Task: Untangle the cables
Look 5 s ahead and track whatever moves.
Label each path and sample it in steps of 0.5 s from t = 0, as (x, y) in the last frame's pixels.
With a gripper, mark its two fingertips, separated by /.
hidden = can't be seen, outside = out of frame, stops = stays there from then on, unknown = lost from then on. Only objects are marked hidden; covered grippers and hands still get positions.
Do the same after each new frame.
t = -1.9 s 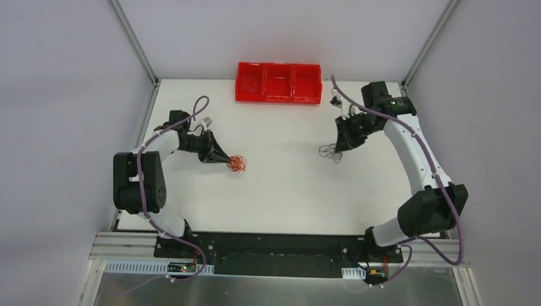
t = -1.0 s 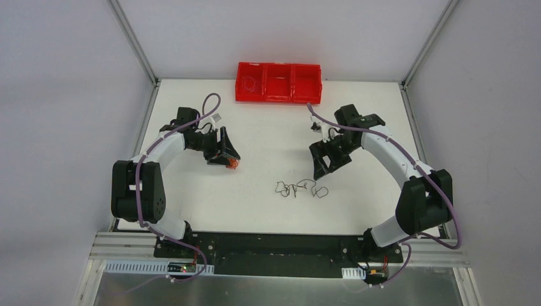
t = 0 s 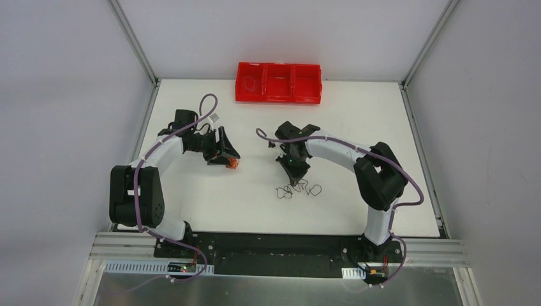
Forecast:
thin black cable: (298, 189) (304, 93) (304, 84) stops
thin orange cable: (232, 162) (232, 161) (232, 161) (232, 161) (232, 161) (247, 161) (255, 163) (258, 167) (266, 163) (288, 151) (329, 141)
thin black cable: (232, 162) (232, 161) (232, 161) (232, 161) (232, 161) (247, 161) (254, 163) (254, 166) (248, 165) (237, 161) (225, 164)
thin orange cable: (232, 162) (232, 161) (232, 161) (232, 161) (232, 161) (247, 161) (255, 163) (256, 167) (252, 166) (241, 161) (230, 163)
robot's left gripper: (231, 161)/(240, 156) (227, 156)/(241, 149) (225, 153)/(240, 147) (223, 154)/(238, 147) (216, 156)/(232, 149) (237, 157)/(238, 157) (250, 164)/(250, 164) (251, 167)/(251, 167) (230, 161)/(231, 160) (206, 162)/(206, 161) (196, 167)/(196, 167)
robot's right gripper: (293, 184)/(293, 184) (294, 87)/(294, 87) (309, 69)/(309, 69) (313, 62)/(317, 62) (304, 79)/(318, 78) (296, 137)/(307, 138) (267, 156)/(278, 157) (258, 161)/(260, 161) (285, 153)/(285, 153) (335, 142)/(335, 142) (371, 124)/(371, 124)

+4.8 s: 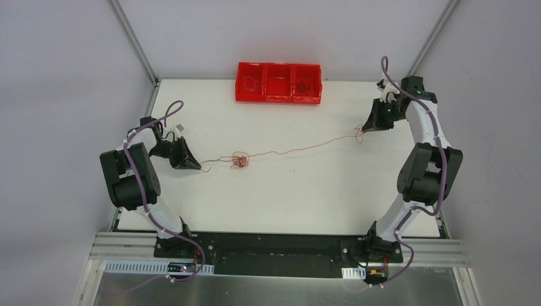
thin orange cable: (309, 146) (369, 132) (352, 118) (310, 89) (300, 57) (291, 51) (283, 63) (282, 65) (281, 61) (281, 62) (283, 70)
thin black cable: (232, 161) (211, 170) (219, 169) (230, 166) stops
thin orange cable: (238, 160) (214, 168) (220, 168) (231, 165) stops
robot's left gripper: (200, 166)/(200, 166) (188, 171)/(188, 170) (213, 159)/(213, 159) (219, 154)/(220, 154) (221, 158)/(222, 158) stops
robot's right gripper: (363, 130)/(363, 130) (394, 117)/(394, 117) (364, 107)/(364, 107) (318, 69)/(318, 69) (308, 32)/(308, 32) (294, 34)/(294, 34) (289, 44)/(289, 44) (283, 60)/(283, 60) (286, 30)/(286, 30) (283, 46)/(283, 46) (292, 53)/(292, 53)

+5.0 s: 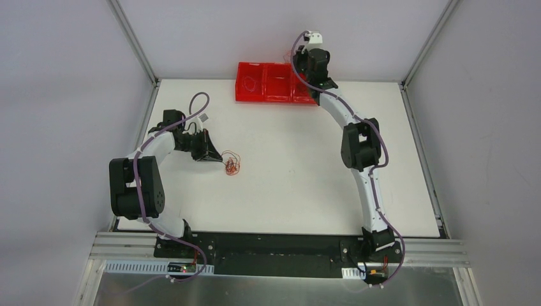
thin orange cable: (283, 70) (279, 65) (278, 81) stops
thin black cable: (231, 167) (231, 167) (231, 167) (270, 164) (265, 164) (261, 164) (264, 162) (267, 161) (233, 166) (189, 174) (223, 147)
thin orange cable: (232, 165) (232, 165) (232, 165) (272, 166) (268, 161) (264, 160) (270, 159) (293, 156) (338, 150) (376, 145) (344, 136)
robot's left gripper: (222, 158)/(222, 158) (222, 158)/(222, 158) (222, 158)/(223, 158) (259, 155)/(259, 155) (251, 169)/(251, 169) (247, 176)/(247, 176) (245, 176)/(245, 176) (224, 172)/(224, 171) (203, 170)/(203, 170) (186, 171)/(187, 170) (212, 138)/(213, 138)
robot's right gripper: (293, 57)/(293, 57) (283, 55)/(283, 55) (276, 68)/(285, 66) (289, 99)/(300, 97) (293, 149)/(303, 150) (271, 159)/(282, 159) (265, 158)/(270, 156) (316, 148)/(317, 147) (361, 140)/(361, 140) (385, 138)/(385, 138) (355, 125)/(355, 125)

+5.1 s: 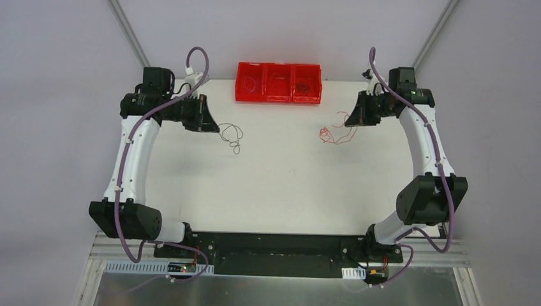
thin black cable: (232, 137) (264, 117) (298, 67) (309, 55) (306, 64) (306, 83) (306, 88) stops
thin orange cable: (336, 132) (334, 158) (336, 169) (335, 171) (332, 165) (329, 156) (316, 143) (301, 141) (300, 141) (301, 135) (304, 124)
robot's left gripper: (220, 129)/(220, 129) (264, 88)/(265, 88) (292, 61)/(292, 61) (303, 50)/(303, 50) (301, 56)/(302, 56) (297, 64)/(309, 72) (252, 76)/(264, 89) (278, 132)/(284, 136) (292, 139)/(296, 140) (293, 136)/(293, 136) (287, 110)/(288, 110)
robot's right gripper: (347, 124)/(347, 124) (338, 148)/(338, 148) (339, 158)/(339, 158) (337, 160)/(337, 160) (336, 157)/(336, 157) (334, 150)/(334, 150) (320, 128)/(320, 128) (303, 128)/(303, 128) (302, 127)/(302, 127) (319, 121)/(319, 121) (334, 127)/(334, 127)

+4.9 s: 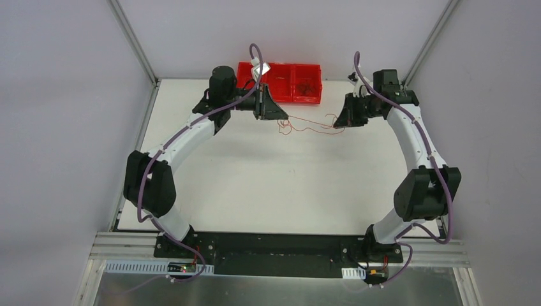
thin orange cable: (303, 126) (306, 107) (284, 91) (278, 77) (277, 77) (280, 80) stops
robot's left gripper: (288, 114)/(288, 114) (278, 82)/(278, 82) (272, 67)/(273, 67) (270, 51)/(270, 52) (265, 51)/(266, 52) (278, 52)/(278, 52) (272, 55)/(272, 56) (278, 58)/(279, 58) (282, 68)/(282, 68) (279, 68)/(286, 74) (272, 61)/(290, 76)
robot's right gripper: (336, 126)/(336, 126) (323, 125)/(326, 125) (331, 119)/(345, 123) (345, 120)/(361, 127) (346, 119)/(362, 127) (348, 120)/(364, 128) (350, 119)/(366, 128) (351, 120)/(366, 129) (352, 121)/(367, 131) (351, 121)/(366, 131) (353, 111)/(370, 120)

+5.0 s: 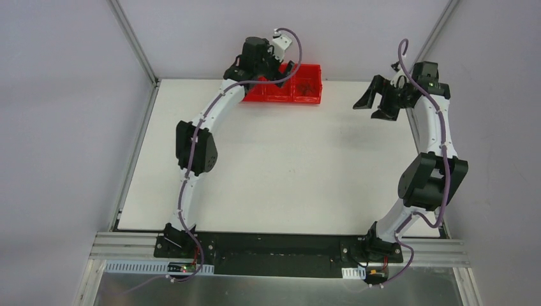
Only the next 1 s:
robot's left gripper: (271, 61)/(288, 77) (211, 93)/(230, 92) (199, 151)/(220, 151)
robot's right gripper: (355, 107)/(371, 115) (361, 104)/(381, 110) (352, 144)/(370, 154)

